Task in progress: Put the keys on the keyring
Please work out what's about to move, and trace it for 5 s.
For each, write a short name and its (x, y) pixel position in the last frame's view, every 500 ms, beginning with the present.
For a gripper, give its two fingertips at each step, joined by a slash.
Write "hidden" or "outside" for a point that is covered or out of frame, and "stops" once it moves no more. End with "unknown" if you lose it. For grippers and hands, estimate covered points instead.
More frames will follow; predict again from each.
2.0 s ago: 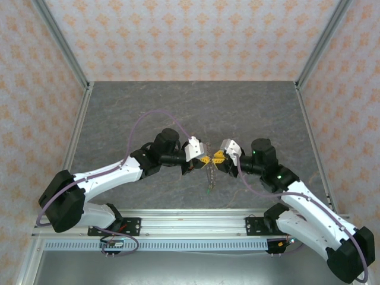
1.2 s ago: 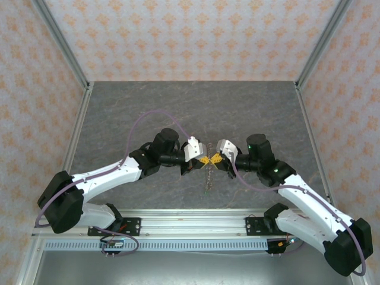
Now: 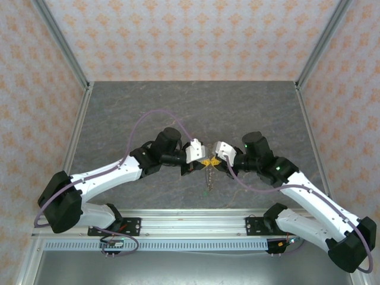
key with green tag: (206, 193) (202, 191) (202, 193) (201, 192) (206, 193) (213, 194) (207, 192) (202, 189) (203, 194) (205, 195) (198, 191)

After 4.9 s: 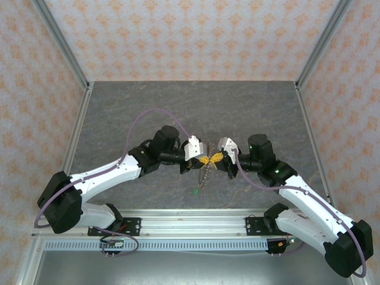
key with green tag: (197, 191) (202, 191) (207, 192) (210, 192) (207, 190) (205, 189) (206, 189) (209, 188) (206, 191) stops
robot's right gripper: (211, 160)/(211, 160) (213, 158)/(213, 158) (214, 159)/(214, 159) (212, 161)/(213, 159) (210, 160)/(211, 158) (210, 159)/(210, 159) (211, 158)/(211, 158) (212, 159)/(213, 157) (212, 161)/(213, 158) (217, 156)/(220, 151) (214, 160)/(216, 156)

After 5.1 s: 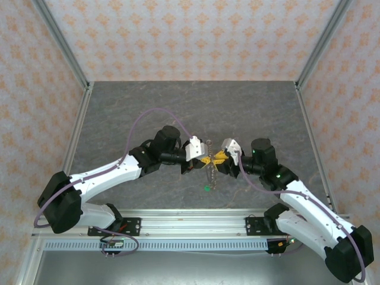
key with green tag: (207, 188) (197, 191) (208, 192) (205, 190) (202, 190) (205, 189) (208, 189) (212, 189) (218, 188) (219, 190) (216, 191)

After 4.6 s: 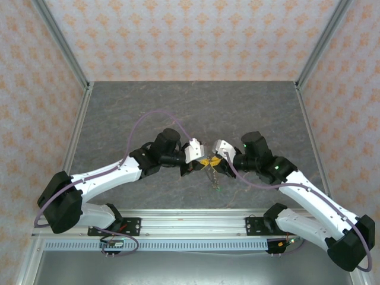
metal keyring plate with small rings: (211, 166) (210, 166) (208, 166) (205, 166) (192, 163) (188, 163) (194, 168) (198, 171) (202, 174) (204, 176) (205, 176)
key with green tag: (218, 190) (216, 191) (213, 193) (207, 193) (191, 186) (185, 181) (196, 187) (194, 189) stops
key with yellow tag: (208, 163) (208, 162) (208, 162) (205, 161) (194, 160) (190, 160) (197, 162) (205, 166) (213, 170) (218, 172) (221, 172)
robot's left gripper: (209, 163)/(209, 163) (208, 162)/(208, 162) (209, 160)/(209, 160) (203, 159)/(203, 159) (187, 154)/(187, 154) (183, 157)/(183, 157) (191, 160)/(191, 160) (199, 163)/(199, 163) (211, 167)/(211, 167) (215, 162)/(216, 165) (182, 133)/(189, 140)
robot's right gripper: (211, 163)/(212, 161) (212, 162)/(212, 162) (211, 162)/(213, 158) (217, 157)/(221, 150) (219, 143)/(225, 138) (221, 139)/(227, 134) (224, 140)/(229, 136) (225, 139)/(231, 136) (230, 139)/(236, 136) (236, 140)/(244, 137) (249, 136)/(264, 136)

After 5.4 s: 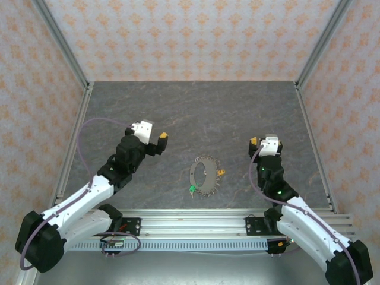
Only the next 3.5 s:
robot's left gripper: (141, 126)/(163, 133) (118, 130)/(142, 130) (109, 133)/(133, 132) (113, 134)/(136, 134) (120, 132)/(141, 133) (118, 133)/(139, 133) stops
robot's right gripper: (257, 138)/(273, 139) (261, 142)/(276, 143) (256, 132)/(270, 133) (255, 137)/(269, 139) (258, 129)/(278, 134) stops

